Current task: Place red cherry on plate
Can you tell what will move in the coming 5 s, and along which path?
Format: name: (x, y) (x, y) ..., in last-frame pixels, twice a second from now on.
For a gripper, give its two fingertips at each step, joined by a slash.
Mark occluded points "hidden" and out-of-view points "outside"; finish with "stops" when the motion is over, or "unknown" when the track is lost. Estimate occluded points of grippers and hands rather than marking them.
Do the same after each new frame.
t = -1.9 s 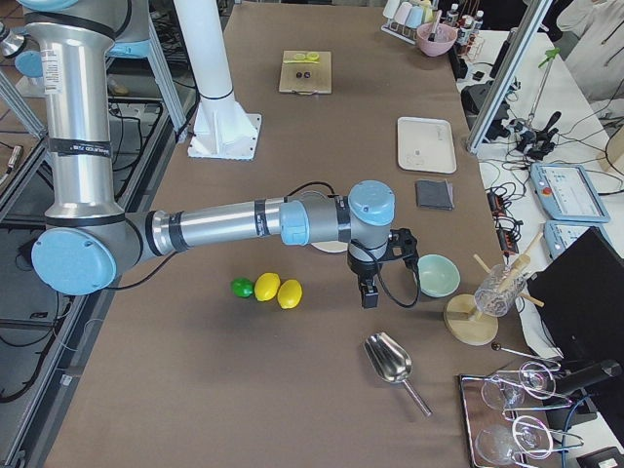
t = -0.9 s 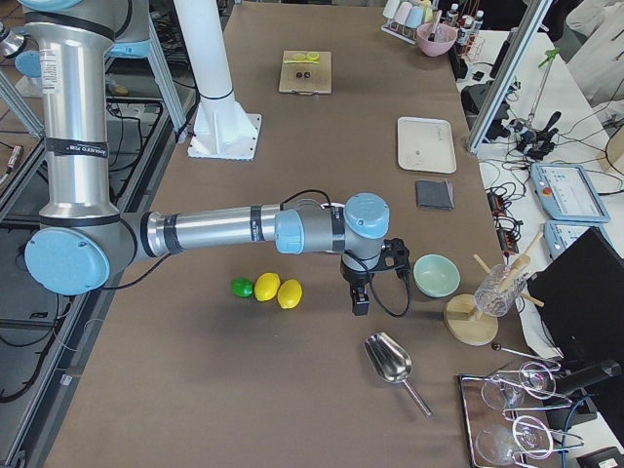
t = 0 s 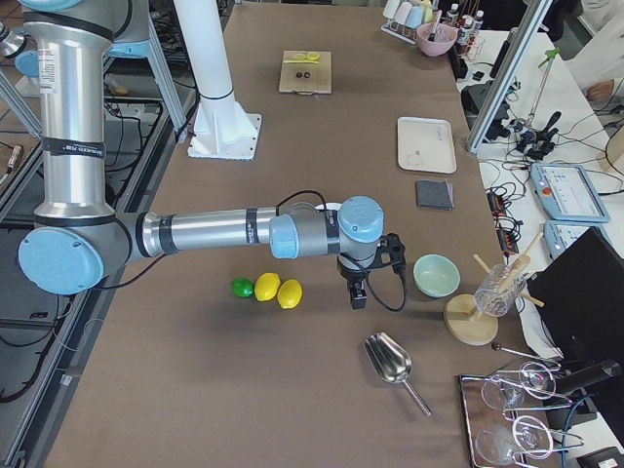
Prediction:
round white plate: (330, 227) (330, 227) (330, 227) (330, 227) (330, 227) (330, 227) (331, 222) (333, 216) (333, 199) (331, 168) (328, 146)
right gripper: (359, 309)/(359, 305) (363, 303)/(362, 299) (367, 298)/(366, 294) (370, 290)/(368, 286) (368, 277)/(365, 273) (366, 264)/(363, 260) (364, 254)/(362, 250) (363, 244)/(360, 240) (358, 222)/(356, 219) (351, 185)/(349, 183) (341, 162)/(339, 160)
left gripper: outside outside outside outside outside outside outside outside outside (332, 38)/(332, 35) (325, 51)/(325, 48)

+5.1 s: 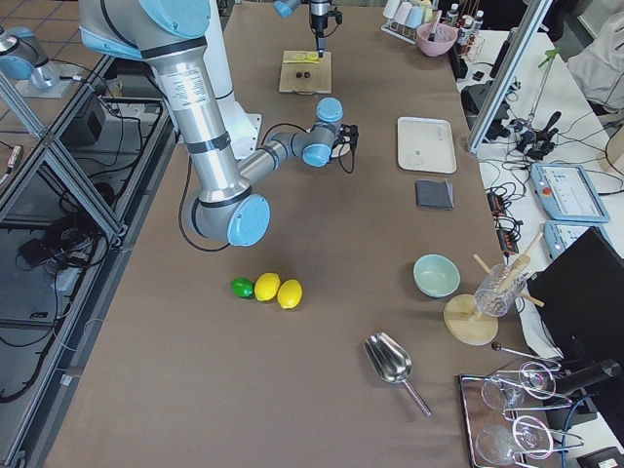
dark red cherry: (298, 74) (298, 74) (298, 75) (300, 78) (307, 87) (314, 97) (317, 107) (316, 118) (316, 129) stops
dark red cherry: (307, 74) (307, 74) (307, 75) (309, 78) (316, 87) (323, 96) (325, 107) (325, 120) (325, 132) stops
right gripper: (338, 159)/(336, 157) (337, 156)/(335, 154) (335, 153)/(333, 151) (334, 159)/(333, 157) (336, 185)/(336, 182) (338, 211)/(338, 207) (341, 227)/(341, 223) (345, 237)/(345, 234) (349, 248)/(349, 244) (357, 273)/(357, 269) (367, 300)/(366, 296)
left gripper: (321, 58)/(321, 55) (316, 65)/(316, 62) (311, 73)/(311, 69) (309, 81)/(309, 77) (316, 89)/(316, 86) (323, 98)/(323, 95) (328, 103)/(328, 100) (333, 105)/(333, 101) (337, 107)/(337, 103) (349, 65)/(349, 61) (362, 18)/(362, 15)

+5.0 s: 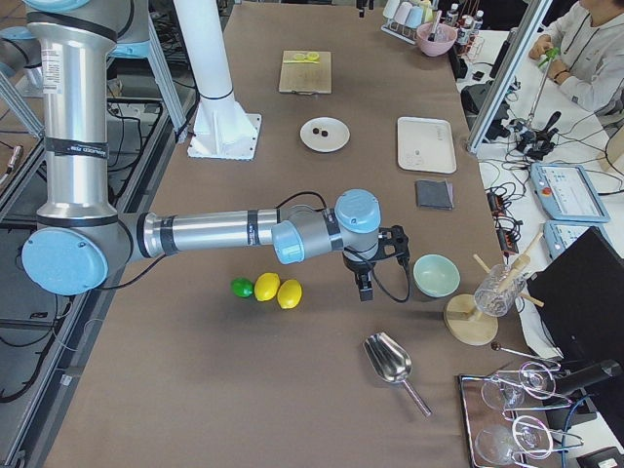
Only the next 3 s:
right gripper: (367, 300)/(366, 296) (362, 315)/(362, 311) (362, 317)/(362, 313) (364, 314)/(364, 310) (367, 307)/(367, 303) stops

